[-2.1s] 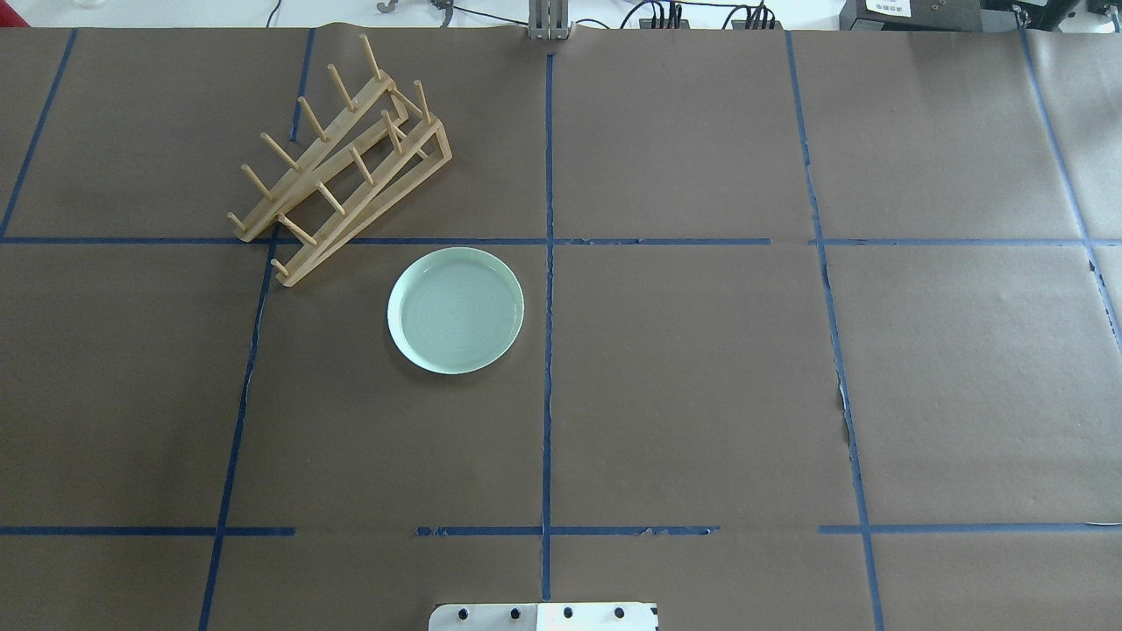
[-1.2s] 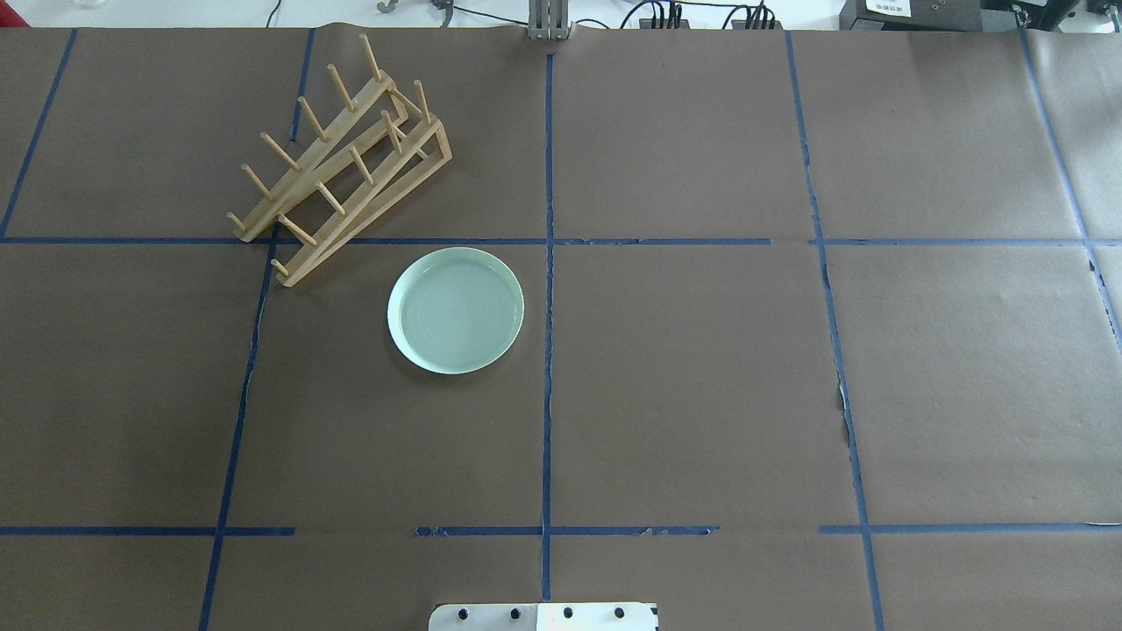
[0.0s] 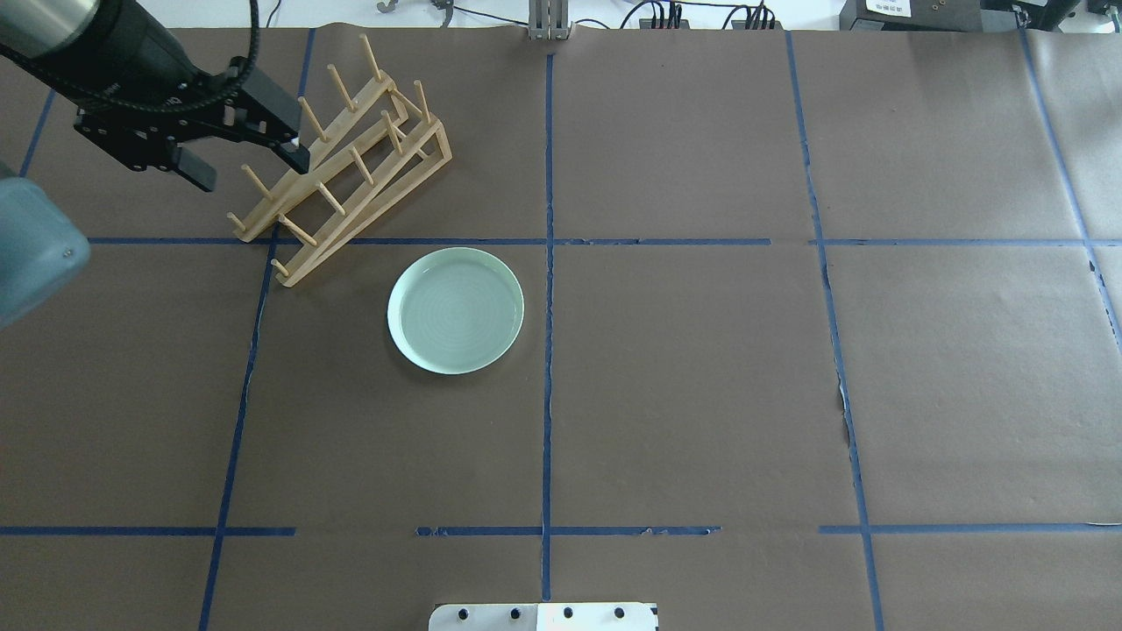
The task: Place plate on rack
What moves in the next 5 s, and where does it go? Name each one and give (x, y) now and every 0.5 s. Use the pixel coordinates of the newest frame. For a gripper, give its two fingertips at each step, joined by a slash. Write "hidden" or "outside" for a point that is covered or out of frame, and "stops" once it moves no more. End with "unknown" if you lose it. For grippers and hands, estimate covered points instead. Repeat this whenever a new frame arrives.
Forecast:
robot's left gripper: (218, 183)/(305, 168) (357, 235)/(442, 225) (447, 279)/(526, 278) (489, 329)/(557, 330) (493, 336)/(558, 337) (485, 315)/(548, 318) (487, 314)/(542, 316) (497, 315)/(535, 317) (499, 316)/(533, 318) (503, 317)/(530, 318) (517, 318)/(521, 318)

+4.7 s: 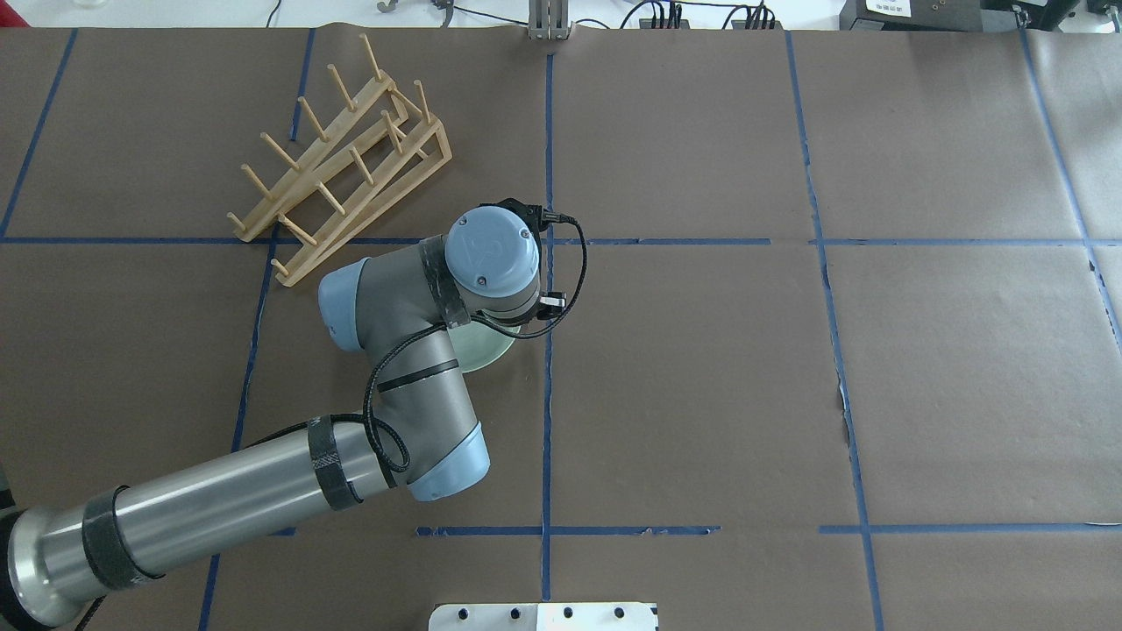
pale green plate: (456, 310) (457, 315) (437, 275) (414, 231) (383, 170) (352, 108) (321, 47) (324, 4) (354, 4) (364, 17) (363, 26)
robot's left gripper: (507, 318)/(527, 318) (520, 318)/(524, 318) (521, 285)/(523, 285) (483, 205)/(486, 205) (432, 109)/(435, 109) (379, 11)/(381, 9) outside outside outside outside outside

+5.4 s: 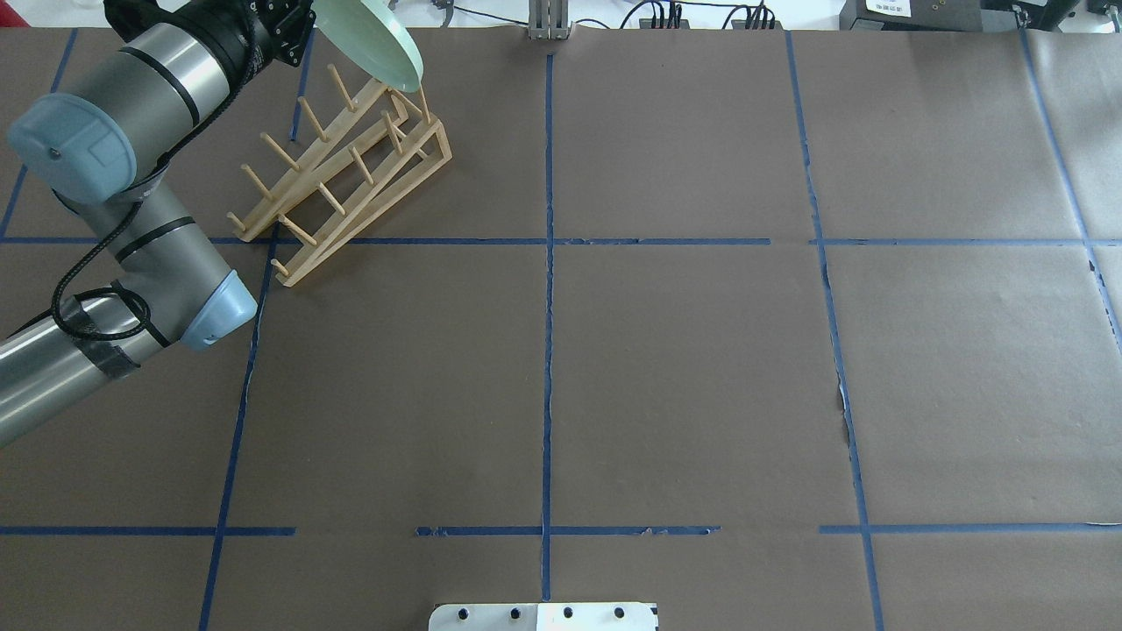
pale green plate: (366, 37) (369, 50) (372, 64) (375, 73) stops
robot's left gripper: outside outside (337, 7)/(337, 5) (337, 19)/(336, 17) (340, 29)/(337, 15) (338, 57)/outside (332, 55)/outside (253, 76)/(291, 47) (153, 81)/(218, 87) (42, 50)/(120, 80) outside/(30, 70)

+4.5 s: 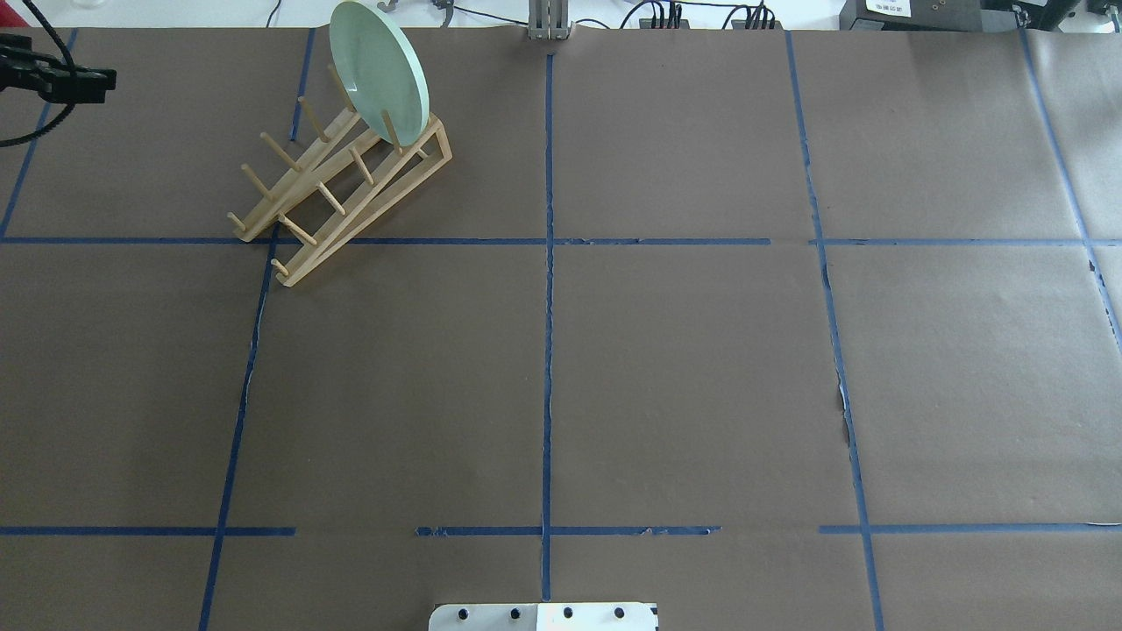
robot's left gripper: (34, 48)/(111, 79) outside/(23, 71) outside outside outside outside outside stops

